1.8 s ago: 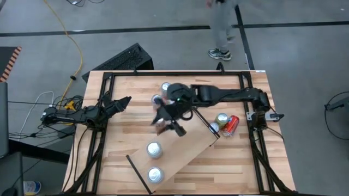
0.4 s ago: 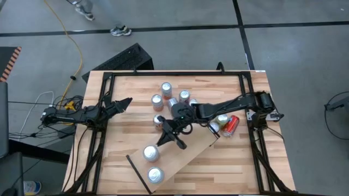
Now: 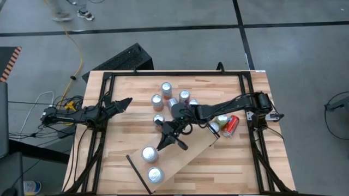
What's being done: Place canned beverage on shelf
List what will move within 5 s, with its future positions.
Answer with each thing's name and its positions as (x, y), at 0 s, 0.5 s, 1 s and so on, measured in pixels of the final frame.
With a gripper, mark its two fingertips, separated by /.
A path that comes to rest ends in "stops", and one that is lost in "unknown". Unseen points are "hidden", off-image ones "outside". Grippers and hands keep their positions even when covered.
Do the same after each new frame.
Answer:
robot's right gripper: (158, 150)/(158, 150) (155, 145)/(155, 145) (155, 149)/(155, 149) (154, 145)/(154, 145) (155, 148)/(155, 148) (155, 149)/(155, 149) (155, 149)/(155, 149) (152, 152)/(152, 152) (158, 127)/(158, 127) (180, 93)/(180, 87) (170, 87)/(172, 78)

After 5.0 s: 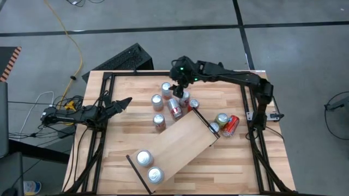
robot's left gripper: (130, 97)/(132, 98) (127, 94)/(129, 94) (125, 93)/(127, 92) stops
robot's right gripper: (170, 87)/(172, 78) (170, 84)/(172, 75) (166, 88)/(168, 79) (166, 92)/(166, 83) (163, 92)/(164, 83) (164, 91)/(164, 82) (164, 91)/(164, 80) (165, 91)/(165, 81) (164, 93)/(164, 82) (166, 96)/(165, 87) (166, 89)/(167, 81)

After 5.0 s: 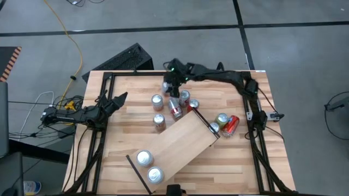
silver and red soda can: (167, 89) (173, 89) (172, 117) (172, 134) (172, 150) (173, 158) (173, 161) (173, 162) stops
robot's left gripper: (124, 93)/(127, 92) (124, 94)/(127, 93) (128, 96)/(131, 97) (131, 99)/(133, 99) (133, 102)/(134, 101) stops
robot's right gripper: (166, 89)/(167, 81) (173, 93)/(173, 82) (172, 122)/(172, 110) (178, 143)/(178, 131) (174, 156)/(172, 142) (175, 164)/(173, 151) (173, 166)/(171, 153) (172, 168)/(170, 155) (172, 169)/(169, 155) (171, 170)/(168, 156) (171, 173)/(167, 156)

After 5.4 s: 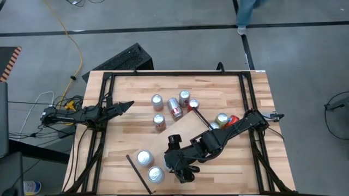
robot's left gripper: (133, 102)/(134, 102) (133, 102)/(134, 102) (133, 102)/(134, 102) (133, 102)/(134, 102) (133, 101)/(134, 101) (131, 99)/(132, 98) (129, 97)/(131, 96) stops
robot's right gripper: (170, 170)/(166, 153) (169, 170)/(165, 154) (168, 168)/(163, 150) (165, 115)/(165, 97) (154, 93)/(156, 80) (153, 98)/(154, 86) (155, 102)/(155, 90) (155, 102)/(155, 90) (154, 104)/(154, 93) (157, 103)/(157, 93) (158, 102)/(158, 94)

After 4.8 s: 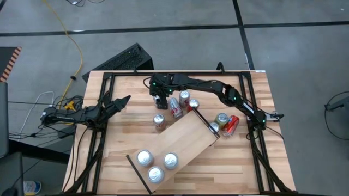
silver and red soda can: (158, 101) (158, 103) (157, 105) (158, 112) (162, 139) (161, 141) (160, 143) stops
robot's right gripper: (158, 103)/(158, 94) (158, 100)/(159, 91) (157, 99)/(157, 90) (161, 119)/(156, 108) (167, 143)/(159, 134) (162, 143)/(155, 133) (162, 147)/(155, 138) (163, 149)/(156, 140) (163, 149)/(155, 140) (163, 151)/(153, 139) (163, 147)/(153, 134)

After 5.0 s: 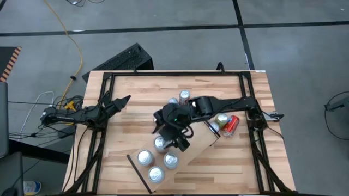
robot's right gripper: (163, 147)/(153, 134) (172, 127)/(168, 117) (169, 131)/(168, 129) (166, 137)/(166, 136) (165, 139)/(165, 138) (166, 131)/(165, 130) (185, 102)/(184, 94) (185, 89)/(186, 80) (184, 93)/(183, 85) (182, 101)/(181, 89) (184, 102)/(183, 91)

